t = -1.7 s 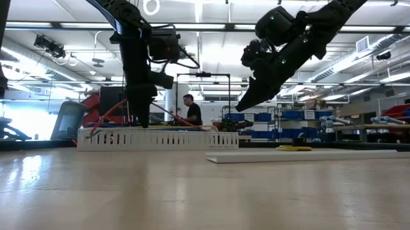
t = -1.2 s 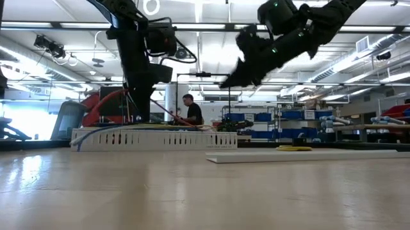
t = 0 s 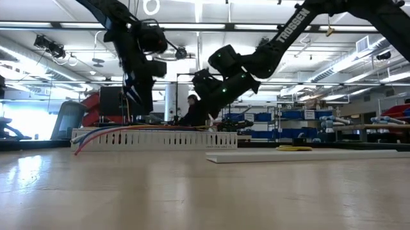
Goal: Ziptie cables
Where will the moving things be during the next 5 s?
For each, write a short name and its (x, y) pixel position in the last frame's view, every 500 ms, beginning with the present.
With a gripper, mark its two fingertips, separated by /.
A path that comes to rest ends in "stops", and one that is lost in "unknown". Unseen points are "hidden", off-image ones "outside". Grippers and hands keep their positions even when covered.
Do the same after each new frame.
white slotted cable duct: (154, 140) (154, 140) (155, 140) (158, 140) (160, 140) (171, 140) (182, 140) (182, 140) (179, 140) (175, 140) (174, 141)
bundle of coloured cables: (145, 132) (145, 132) (145, 132) (148, 132) (151, 132) (158, 133) (163, 133) (163, 133) (160, 133) (156, 134) (153, 134)
black zip tie: hidden hidden (235, 118) (234, 117) (232, 117) (230, 118) (229, 118) stops
robot's left gripper: (149, 112)/(151, 111) (139, 95)/(143, 92) (157, 102)/(161, 100) (161, 110)/(165, 109) (165, 103)/(169, 103) (167, 100)/(171, 100) (185, 115)/(187, 114) (199, 124)/(199, 123) (188, 133)/(188, 132) (184, 130)/(183, 129) (175, 135)/(175, 135)
robot's right gripper: (181, 121)/(181, 121) (204, 109)/(204, 109) (213, 114)/(213, 114) (210, 117)/(211, 117) (217, 133)/(217, 133) (234, 138)/(234, 138) (238, 139)/(238, 139) (237, 139)/(237, 139) stops

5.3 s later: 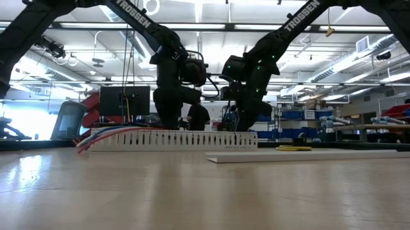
white slotted cable duct: (174, 141) (177, 141) (182, 141) (186, 141) (184, 141) stops
bundle of coloured cables: (153, 135) (156, 135) (161, 136) (164, 136) (162, 136) (161, 136) (161, 136) (161, 136) (160, 134) stops
black zip tie: (226, 118) (228, 118) (235, 117) (241, 116) (240, 115) (239, 115) (238, 114) (237, 114) stops
robot's left gripper: (169, 138)/(169, 138) (167, 143)/(167, 143) (159, 136)/(159, 136) (143, 130)/(143, 130) (118, 146)/(118, 146) (130, 116)/(130, 115) (138, 104)/(138, 104) (136, 131)/(136, 131) (115, 133)/(115, 133) (111, 113)/(111, 113) (128, 106)/(128, 106)
robot's right gripper: (236, 138)/(236, 138) (249, 142)/(249, 142) (254, 143)/(254, 143) (256, 143)/(256, 143) (254, 143)/(254, 143) (252, 142)/(252, 142) (249, 141)/(249, 141) (246, 140)/(246, 140) (245, 140)/(245, 140) (240, 138)/(240, 138) (240, 138)/(240, 138)

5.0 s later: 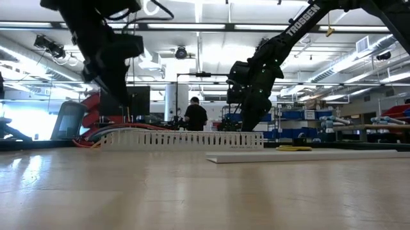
black zip tie: (234, 112) (234, 112) (234, 112) (233, 109) (236, 100) (239, 94) stops
robot's left gripper: (128, 106)/(128, 106) (106, 144)/(106, 144) (102, 126)/(102, 126) (99, 143)/(99, 143) (121, 105)/(121, 105) (154, 114)/(154, 114) (165, 124)/(166, 124) (186, 129)/(188, 125) (190, 133)/(191, 133) (186, 131)/(188, 129) (185, 131)/(187, 129)
robot's right gripper: (240, 138)/(240, 138) (240, 138)/(240, 138) (240, 138)/(240, 138) (239, 138)/(239, 138) (231, 120)/(231, 120) (259, 99)/(259, 99) (302, 113)/(302, 113) (318, 127)/(318, 127) (339, 127)/(339, 127) (314, 128)/(313, 128) (304, 161)/(299, 158)

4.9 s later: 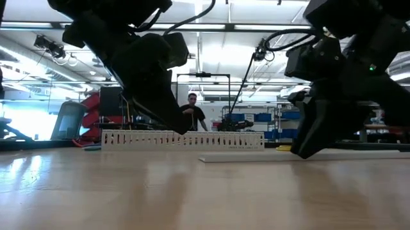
long white duct cover: (306, 156) (306, 155) (306, 155) (305, 156) (300, 145) (294, 136) (267, 154) (260, 158) (259, 158) (253, 158) (257, 157)
robot's left gripper: (185, 131)/(187, 129) (190, 127)/(192, 125) (191, 126)/(193, 123) (192, 125)/(194, 122) (196, 121)/(197, 119) (193, 147)/(194, 150) (209, 159)/(210, 160) (208, 159)/(209, 160) (209, 157)/(211, 159) (216, 152)/(217, 151) (211, 157)/(213, 157)
robot's right gripper: (306, 159)/(299, 156) (296, 151)/(296, 150) (302, 146)/(298, 144) (315, 158)/(308, 156) (307, 153)/(307, 153) (286, 121)/(286, 121) (259, 122)/(259, 122) (270, 128)/(270, 128) (290, 146)/(286, 145) (287, 155)/(287, 155) (256, 124)/(256, 124)

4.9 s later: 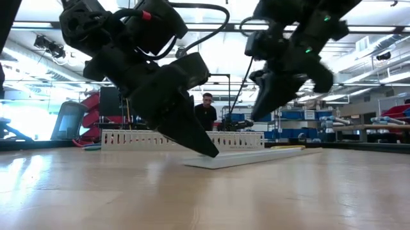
long white duct cover: (256, 157) (258, 157) (263, 155) (260, 154) (248, 154) (241, 154) (241, 154) (241, 154) (257, 150) (276, 135) (272, 136)
robot's left gripper: (214, 154)/(216, 154) (199, 166)/(200, 167) (185, 159)/(184, 163) (182, 158)/(181, 162) (182, 163)/(180, 165) (190, 124)/(189, 125) (177, 102)/(178, 103) (177, 142)/(178, 146) (180, 154)/(180, 154) (187, 102)/(187, 102) (184, 116)/(184, 116)
robot's right gripper: (253, 119)/(253, 119) (276, 129)/(275, 129) (283, 144)/(276, 142) (286, 164)/(281, 162) (250, 124)/(250, 124) (250, 122)/(250, 122) (290, 111)/(290, 111) (317, 96)/(317, 96) (322, 104)/(322, 104) (349, 115)/(349, 115) (322, 139)/(322, 139)

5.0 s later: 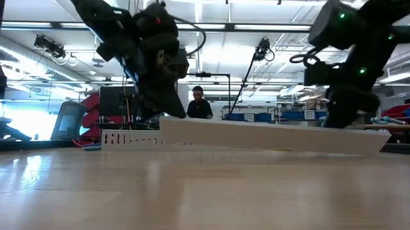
long white duct cover: (272, 136) (258, 152) (258, 152) (258, 152) (258, 152) (259, 149) (250, 144) (254, 140) (253, 140) (238, 147) (223, 155)
black zip tie: (240, 93) (240, 93) (240, 93) (240, 93) (240, 93) (240, 93) (240, 93) (240, 93) (238, 93) (228, 93) (224, 94)
robot's left gripper: (184, 116)/(184, 116) (174, 123)/(174, 123) (180, 126)/(180, 126) (194, 118)/(194, 117) (185, 153)/(184, 156) (191, 145)/(191, 145) (193, 135)/(193, 135) (187, 133)/(187, 133) (185, 130)/(185, 130) (184, 139)/(184, 139) (183, 143)/(183, 143)
robot's right gripper: (322, 139)/(322, 139) (330, 142)/(330, 142) (322, 140)/(322, 140) (323, 140)/(323, 140) (324, 141)/(324, 141) (324, 141)/(324, 141) (322, 152)/(322, 152) (315, 147)/(315, 147) (324, 152)/(324, 152) (327, 156)/(327, 156) (305, 136)/(305, 136)

